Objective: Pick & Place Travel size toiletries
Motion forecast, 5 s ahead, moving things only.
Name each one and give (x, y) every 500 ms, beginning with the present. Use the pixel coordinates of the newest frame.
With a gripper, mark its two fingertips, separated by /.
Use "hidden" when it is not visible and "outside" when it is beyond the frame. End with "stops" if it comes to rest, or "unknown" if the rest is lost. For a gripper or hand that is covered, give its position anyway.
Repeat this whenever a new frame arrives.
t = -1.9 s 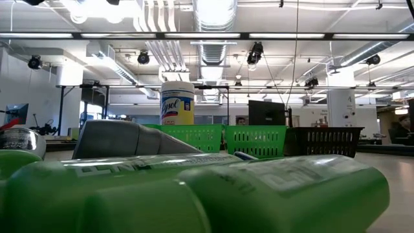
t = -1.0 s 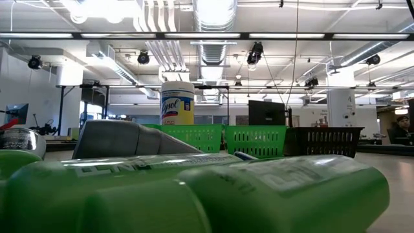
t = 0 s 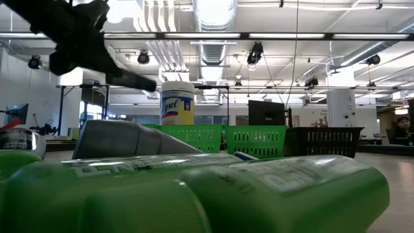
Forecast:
gray toiletry bottle: (137, 145) (137, 145) (137, 145) (137, 145) (137, 145) (137, 145) (138, 145) (141, 146) (160, 132) (189, 107) (231, 100)
robot's left gripper: (121, 76)/(121, 76) (119, 106)/(119, 106) (123, 117)/(127, 114) (107, 87)/(99, 82) (38, 83)/(12, 66) outside (2, 55)/outside (7, 56)/outside (12, 59)/outside (13, 64)/outside (24, 64)/(1, 42)
robot's right gripper: outside outside outside outside/(236, 23) (236, 11)/(248, 63) (145, 51)/(147, 88) (137, 118)/(141, 126) (140, 154)/(145, 150) (126, 174)/(141, 167) (158, 139)/(176, 140) (230, 79)/(252, 80)

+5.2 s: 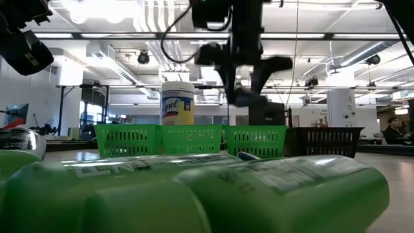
gray toiletry bottle: (248, 98) (251, 124) (253, 128) stops
gray toiletry bottle: (19, 145) (19, 145) (19, 145) (19, 145) (19, 145) (19, 145) (64, 102) (109, 12) (121, 12) (125, 13) (183, 42)
robot's left gripper: (25, 64)/(1, 42) (24, 66)/(2, 44) (8, 80)/outside (30, 107)/outside (42, 128)/outside (44, 159)/outside (95, 101)/(59, 103) (122, 19)/(98, 8) (139, 18)/(119, 7) (140, 20)/(121, 9) (131, 46)/(106, 36)
robot's right gripper: (232, 103)/(251, 103) (226, 114)/(257, 118) (207, 67)/(233, 81) (212, 34)/(249, 60) (216, 33)/(256, 61) (217, 34)/(255, 61) (191, 9)/(236, 51) outside/(169, 17) outside/(156, 7) outside/(154, 1) (178, 20)/(188, 31)

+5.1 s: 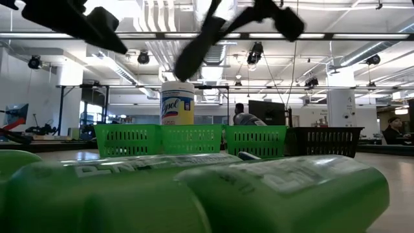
gray toiletry bottle: (253, 128) (256, 128) (260, 127) stops
gray toiletry bottle: (198, 49) (219, 76) (240, 103) (245, 111) (244, 125) (242, 129) stops
green shampoo bottle: (9, 168) (9, 168) (9, 168) (9, 168) (9, 168) (9, 168) (9, 168) (9, 168) (9, 168) (17, 156) (96, 66)
robot's left gripper: (125, 53)/(101, 43) (119, 58)/(98, 49) (120, 58)/(101, 50) (120, 59)/(101, 51) (119, 60)/(100, 53) (87, 78)/(44, 66) (2, 74)/outside outside (2, 182)/outside (5, 166)/outside (128, 63)/(110, 53)
robot's right gripper: (200, 29)/(210, 39) (250, 55)/(260, 60) (241, 84)/(250, 87) (241, 92)/(251, 94) (239, 109)/(264, 112) (217, 50)/(250, 72) (259, 3)/(285, 46) (288, 24)/(300, 58) (293, 34)/(301, 61) (288, 17)/(304, 36) outside/(290, 9)

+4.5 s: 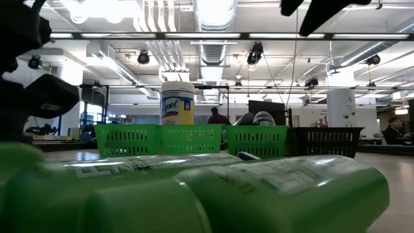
green shampoo bottle: (12, 162) (91, 72) (147, 9) (157, 5) (164, 4) (164, 2) (197, 13) (242, 27) (287, 42) (311, 101) (315, 141)
robot's left gripper: outside (124, 68)/(104, 57) (148, 26)/(138, 12) (158, 24)/(148, 14) (168, 20)/(157, 11) (169, 15)/(156, 9) (176, 16)/(163, 11) (175, 18)/(160, 12) (146, 46)/(132, 38) (126, 64)/(113, 53) (49, 99)/(43, 90)
robot's right gripper: (285, 18)/(301, 38) outside/(292, 8) outside outside/(220, 5) outside/(198, 11) outside/(190, 3) outside outside (261, 38)/(270, 46) (305, 103)/(316, 104) (305, 126)/(325, 129)

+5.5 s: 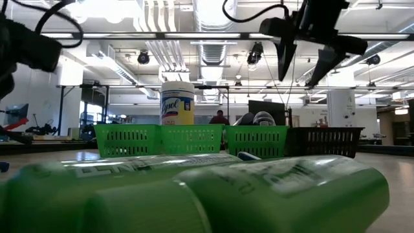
small toothpaste tube: (2, 167) (2, 167) (2, 167) (19, 162) (98, 136) (177, 110) (191, 122) hidden hidden hidden hidden
robot's left gripper: outside outside outside outside (146, 87)/(148, 85) (193, 101)/(195, 99) (189, 125)/(198, 119) (189, 96)/(200, 82) (133, 96)/(120, 78) (104, 151)/(73, 142) (112, 179)/(88, 183)
robot's right gripper: (281, 82)/(310, 87) (279, 75)/(309, 81) (282, 74)/(309, 79) (288, 60)/(311, 68) (295, 40)/(317, 52) (291, 36)/(314, 49) (291, 37)/(312, 49) (290, 36)/(313, 49) (297, 44)/(315, 60) (304, 59)/(320, 71) (305, 58)/(325, 72)

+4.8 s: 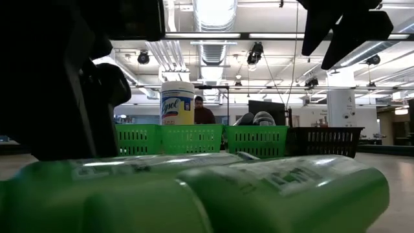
blue and white toothpaste tube: (238, 161) (228, 161) (227, 161) (223, 161) hidden (202, 78) (191, 115) hidden hidden hidden hidden
green shampoo bottle: (252, 199) (261, 200) stops
robot's left gripper: (112, 175)/(89, 178) (120, 169)/(113, 169) (170, 155)/(182, 152) (164, 175)/(176, 176) (174, 169)/(175, 169) (200, 82)/(202, 81) (190, 114)/(192, 113) (184, 118)/(197, 109) (136, 95)/(135, 79) (100, 129)/(93, 115) (82, 158)/(50, 158)
robot's right gripper: (305, 56)/(323, 70) (307, 64)/(329, 77) (308, 70)/(333, 83) (313, 77)/(335, 87) (314, 78)/(334, 87) (326, 55)/(352, 66) (318, 47)/(346, 62) (320, 49)/(346, 61) (320, 49)/(347, 62) (324, 53)/(357, 67) (326, 54)/(356, 67)

